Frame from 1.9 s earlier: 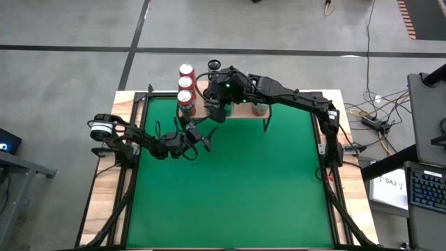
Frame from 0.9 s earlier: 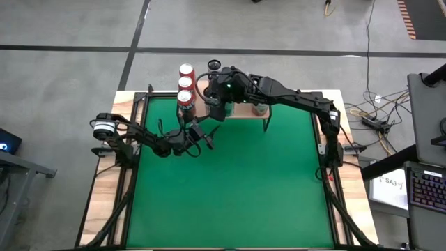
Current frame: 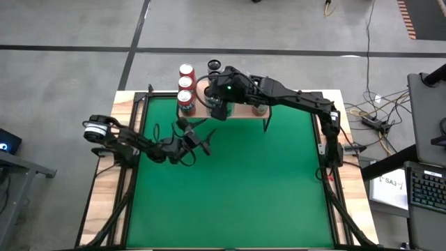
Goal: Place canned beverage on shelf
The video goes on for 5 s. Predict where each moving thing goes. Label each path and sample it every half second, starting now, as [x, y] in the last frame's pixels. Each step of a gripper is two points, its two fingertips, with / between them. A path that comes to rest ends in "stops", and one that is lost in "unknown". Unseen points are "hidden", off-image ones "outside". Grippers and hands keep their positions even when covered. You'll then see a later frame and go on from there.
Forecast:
robot's left gripper: [207, 119]/[215, 128] [199, 116]/[206, 125] [185, 118]/[187, 120] [179, 117]/[179, 118] stops
robot's right gripper: [209, 100]/[214, 85] [205, 100]/[212, 84] [205, 95]/[208, 89] [206, 93]/[206, 93] [209, 94]/[209, 94] [209, 94]/[209, 94] [209, 94]/[209, 94] [208, 90]/[208, 90] [210, 67]/[210, 67] [224, 63]/[224, 63] [236, 74]/[236, 74]

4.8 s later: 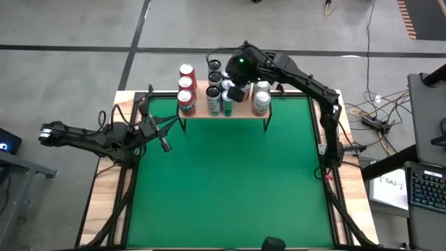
robot's right gripper: [231, 77]/[231, 77] [243, 75]/[243, 75] [243, 78]/[243, 78] [244, 82]/[244, 82] [243, 85]/[243, 85] [243, 89]/[243, 89] [243, 87]/[243, 87] [241, 75]/[241, 74] [241, 77]/[241, 77] stops

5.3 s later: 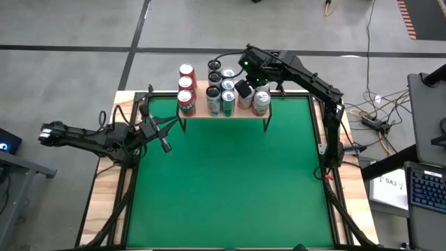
robot's left gripper: [178, 117]/[179, 118] [178, 117]/[179, 118] [178, 117]/[179, 118] [178, 117]/[179, 118] [178, 117]/[179, 118] [178, 117]/[179, 118] [178, 117]/[179, 118] [178, 117]/[179, 118] [178, 117]/[179, 118] [181, 126]/[182, 127] [177, 141]/[177, 142]
robot's right gripper: [250, 80]/[251, 80] [250, 83]/[250, 83] [248, 87]/[248, 87] [246, 91]/[246, 91] [245, 94]/[245, 94] [243, 96]/[243, 96] [243, 99]/[243, 99] [244, 98]/[244, 98] [241, 98]/[241, 98] [234, 123]/[234, 123] [229, 148]/[229, 148]

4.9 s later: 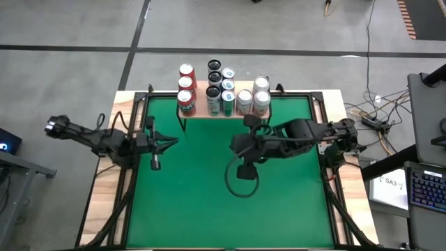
robot's left gripper: [179, 139]/[179, 140] [170, 143]/[170, 144] [171, 144]/[171, 144] [171, 144]/[171, 145] [173, 147]/[173, 147] [176, 151]/[176, 152] [176, 150]/[176, 151] [173, 134]/[173, 135] [177, 140]/[177, 140] [175, 135]/[175, 135] [175, 135]/[175, 135]
robot's right gripper: [230, 146]/[230, 146] [229, 151]/[229, 151] [241, 144]/[241, 144] [254, 136]/[254, 136] [271, 136]/[271, 136] [279, 139]/[279, 139] [283, 141]/[283, 141] [282, 142]/[282, 142] [282, 135]/[282, 135] stops

